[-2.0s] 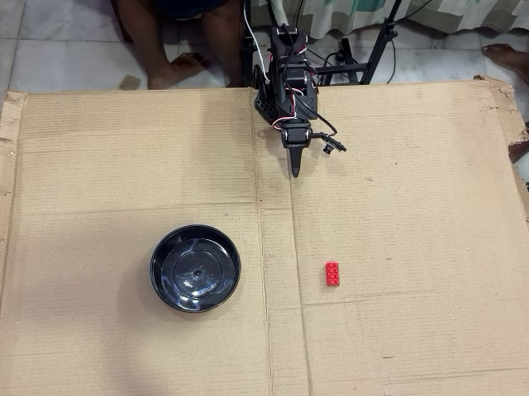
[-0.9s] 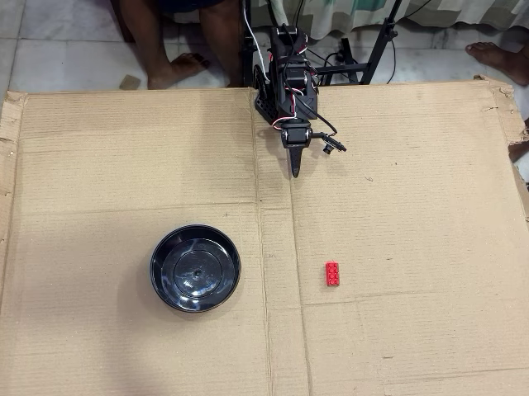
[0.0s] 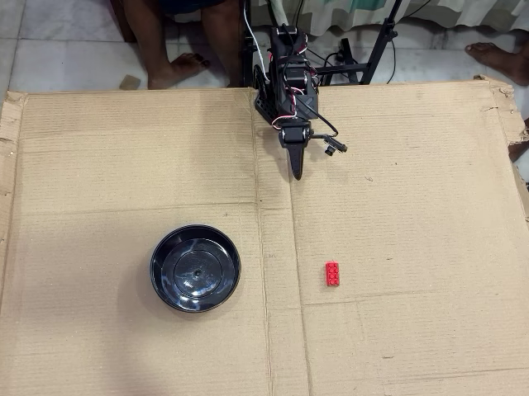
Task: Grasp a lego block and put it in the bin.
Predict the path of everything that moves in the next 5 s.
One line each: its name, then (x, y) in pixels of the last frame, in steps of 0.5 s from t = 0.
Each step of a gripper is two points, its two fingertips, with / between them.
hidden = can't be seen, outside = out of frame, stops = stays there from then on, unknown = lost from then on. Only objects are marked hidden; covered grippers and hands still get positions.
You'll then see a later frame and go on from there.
red lego block: (332, 274) (332, 274) (332, 274) (332, 274) (332, 274) (332, 274) hidden hidden hidden hidden (315, 281)
gripper: (297, 180)/(296, 180) (306, 180)/(306, 180) (315, 175)/(313, 175) (330, 197)/(309, 201) (346, 239)/(323, 240) (348, 273)/(326, 274) (346, 284)/(325, 284) (350, 280)/(329, 281) (350, 277)/(341, 277) (341, 279)/(332, 279) (324, 284)/(314, 283)

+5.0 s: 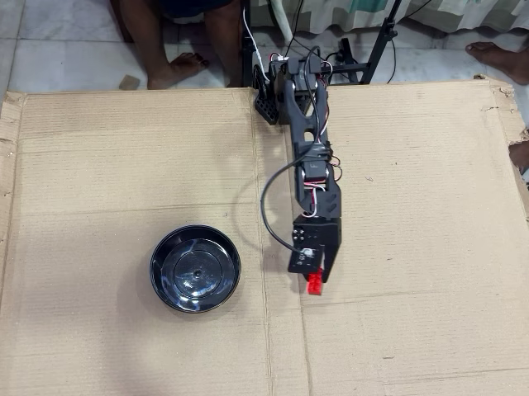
red lego block: (315, 281) (253, 272) (202, 258) (191, 260) (195, 277) stops
gripper: (324, 284)/(314, 283) (262, 278)/(253, 275) (201, 261)/(193, 256) (198, 259)/(180, 248) (214, 264)/(193, 254) (263, 252)/(238, 247) (305, 219)/(279, 219) (310, 190)/(308, 190) (305, 185)/(305, 185) (302, 184)/(302, 184) (298, 182)/(298, 182)

